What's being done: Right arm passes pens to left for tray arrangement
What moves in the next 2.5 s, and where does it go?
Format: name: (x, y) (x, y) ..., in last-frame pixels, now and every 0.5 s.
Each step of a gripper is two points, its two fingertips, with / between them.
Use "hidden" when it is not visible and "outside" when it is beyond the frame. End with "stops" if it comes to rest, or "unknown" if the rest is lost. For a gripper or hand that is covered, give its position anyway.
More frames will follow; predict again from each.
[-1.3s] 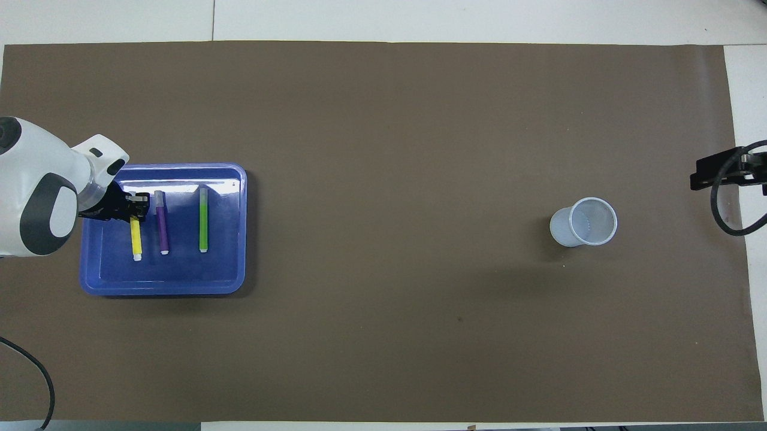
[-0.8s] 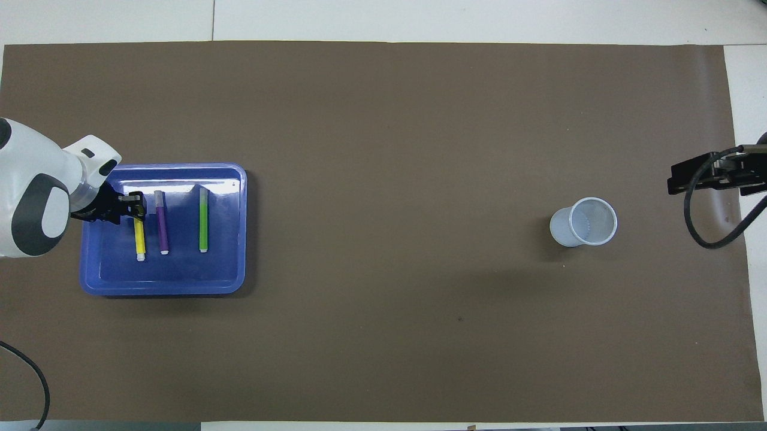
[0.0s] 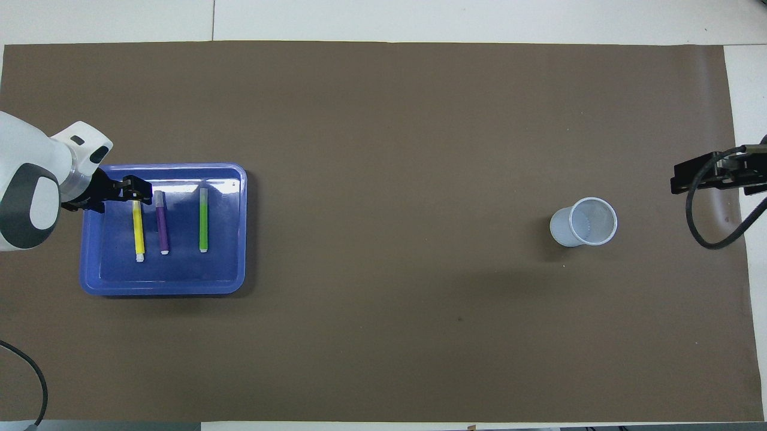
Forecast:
robot's left gripper: (145, 198)/(101, 206) (150, 194)/(101, 199) (149, 217)/(91, 222) (128, 218)/(61, 222) (116, 214)/(48, 222) (130, 219)/(63, 224)

